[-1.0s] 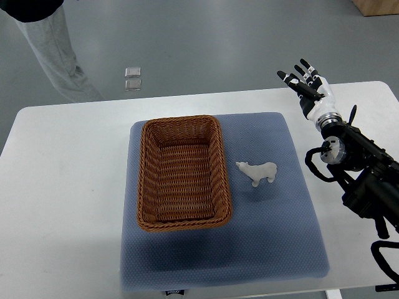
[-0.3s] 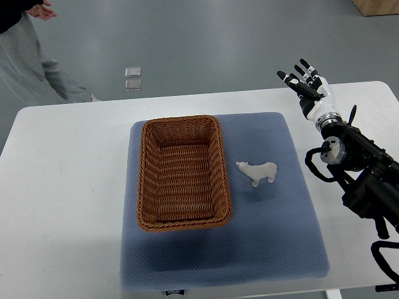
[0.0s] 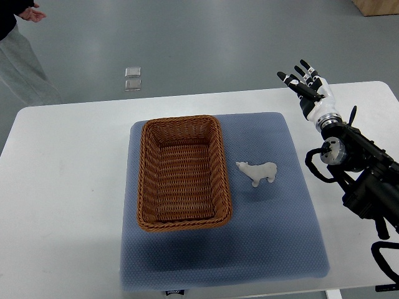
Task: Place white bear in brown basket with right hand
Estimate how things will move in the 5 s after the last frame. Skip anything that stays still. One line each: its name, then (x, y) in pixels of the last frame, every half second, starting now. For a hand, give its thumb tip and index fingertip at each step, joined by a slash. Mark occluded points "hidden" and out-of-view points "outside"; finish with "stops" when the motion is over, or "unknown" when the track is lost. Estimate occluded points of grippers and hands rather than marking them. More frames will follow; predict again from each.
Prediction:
white toy bear: (257, 173) (257, 173) (257, 173) (257, 173) (257, 173) (257, 173) (257, 173) (257, 173) (257, 173) (257, 172) (261, 134)
white and black robot hand: (279, 74)/(302, 61) (282, 72)/(306, 59) (285, 69)/(308, 52) (285, 69)/(301, 37) (287, 108)/(273, 62) (290, 157)/(255, 121) (278, 170)/(247, 141) (266, 184)/(240, 160) (262, 183)/(243, 161) (260, 182)/(246, 162) (264, 144)/(250, 124)

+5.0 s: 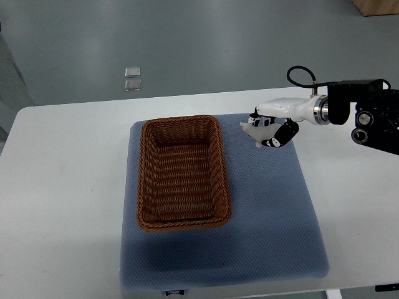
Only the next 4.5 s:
white toy bear: (261, 133) (218, 123) (187, 154) (182, 168) (185, 166) stops
white and black robot hand: (264, 143)/(251, 123) (223, 134)/(208, 114) (193, 164)/(176, 146) (188, 179)/(170, 162) (190, 178)/(166, 162) (200, 166)/(161, 140) (222, 101)/(200, 61) (253, 51)/(256, 8) (284, 45)/(292, 25) (302, 42)/(312, 34)

